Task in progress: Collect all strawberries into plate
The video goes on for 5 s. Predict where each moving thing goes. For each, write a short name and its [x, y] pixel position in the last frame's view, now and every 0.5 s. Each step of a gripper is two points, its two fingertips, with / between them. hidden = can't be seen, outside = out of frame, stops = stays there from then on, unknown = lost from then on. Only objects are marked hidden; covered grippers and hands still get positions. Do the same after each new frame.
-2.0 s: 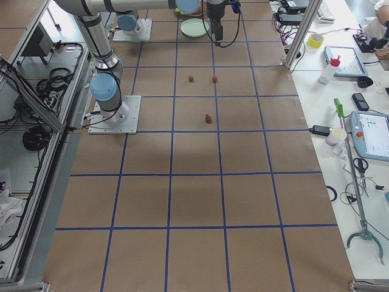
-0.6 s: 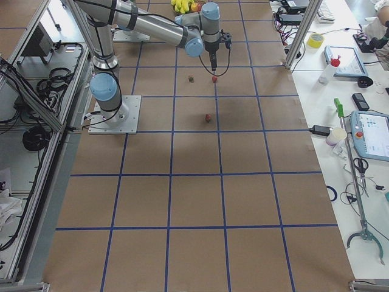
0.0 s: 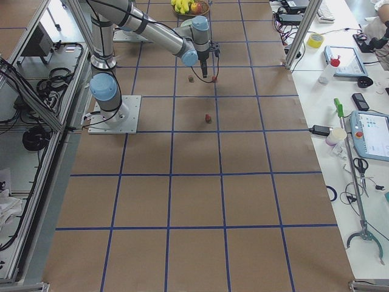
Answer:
dark red-green strawberry: [191, 78] [191, 78] [191, 77] [192, 75] [192, 71] [190, 60] [191, 57] [193, 58] hidden hidden hidden
robot's right gripper: [203, 67]/[205, 78] [193, 74]/[194, 84] [191, 73]/[193, 83] [190, 77]/[191, 82] [193, 66]/[193, 70] [189, 52]/[189, 56] [189, 53]/[188, 58] [193, 50]/[191, 60] [207, 59]/[205, 69] [214, 69]/[211, 78] [215, 75]/[213, 84]

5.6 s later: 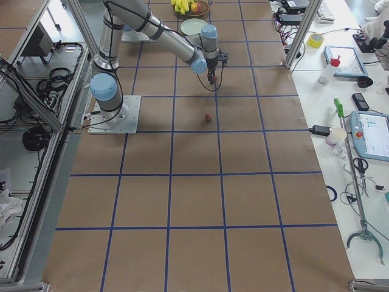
small red strawberry: [215, 78] [213, 73] [211, 68] [205, 66] [200, 65] [195, 64] [195, 64] hidden hidden [195, 64] hidden
large red strawberry: [208, 118] [208, 118] [208, 118] [208, 118] [208, 118] [208, 118] [208, 118] [208, 118] [208, 118] [208, 118] [210, 109]
robot's right gripper: [213, 77]/[212, 84] [213, 78]/[212, 82] [209, 67]/[209, 71] [197, 58]/[196, 62] [193, 59]/[191, 63] [202, 51]/[199, 61] [216, 66]/[216, 77] [218, 98]/[217, 109] [217, 110]/[214, 122] [210, 114]/[207, 125] [207, 118]/[206, 123]

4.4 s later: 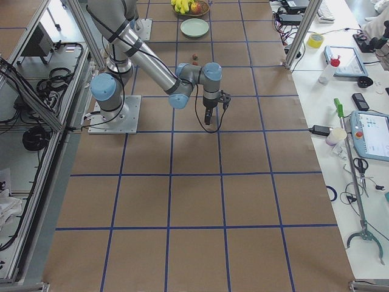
large red strawberry: [208, 118] [210, 111] [213, 101] [214, 89] [208, 71] [201, 53] [196, 49] [194, 53] stops
robot's left gripper: outside outside outside outside outside outside outside outside outside [200, 0]/[201, 8] [200, 19]/[200, 26]
robot's right gripper: [211, 114]/[208, 125] [207, 117]/[206, 123] [209, 115]/[208, 119] [215, 87]/[215, 90] [208, 58]/[209, 62] [200, 46]/[200, 50] [196, 48]/[196, 52] [197, 42]/[198, 51] [207, 41]/[208, 51] [207, 33]/[209, 44] [207, 26]/[209, 37]

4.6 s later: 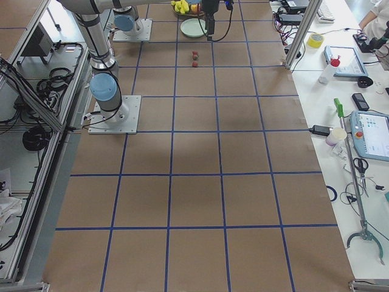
robot's left gripper: [200, 3]/[201, 11] [200, 21]/[199, 28] [198, 36]/[197, 42] [195, 44]/[192, 50] [193, 47]/[191, 53] [193, 50]/[191, 55] [193, 52]/[192, 54] [198, 44]/[197, 46] [203, 24]/[203, 26] [196, 19]/[196, 20] [193, 20]/[193, 22]

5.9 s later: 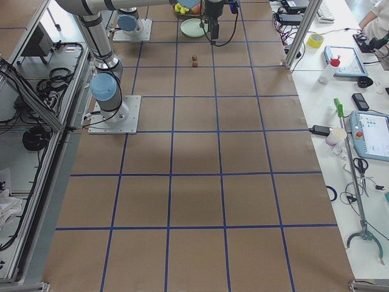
dark red-green strawberry: [194, 57] [194, 57] [194, 57] [195, 57] [195, 56] [196, 55] [196, 45] [196, 33] [195, 21] [194, 24] [192, 26]
robot's left gripper: [204, 16]/[205, 23] [202, 30]/[204, 37] [195, 42]/[201, 49] [190, 50]/[197, 57] [190, 54]/[195, 58] [193, 55]/[195, 57] [202, 42]/[204, 44] [200, 23]/[201, 26] [193, 20]/[194, 23] [192, 18]/[195, 24] [199, 16]/[203, 22]

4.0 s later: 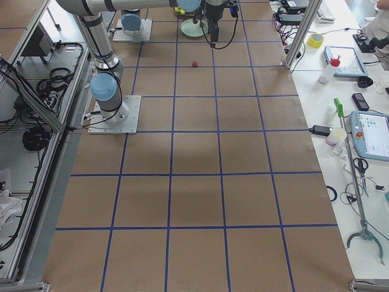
small red strawberry: [195, 64] [195, 64] [195, 64] [195, 64] [195, 64] [195, 64] [195, 64] [197, 60] [200, 56] [201, 49] [200, 38]
robot's left gripper: [193, 20]/[194, 23] [192, 18]/[195, 24] [199, 16]/[203, 22] [199, 31]/[203, 38] [194, 52]/[199, 58] [190, 60]/[195, 66] [191, 61]/[194, 66] [191, 63]/[194, 66] [194, 62]/[196, 64] [202, 44]/[204, 46] [200, 28]/[202, 30]

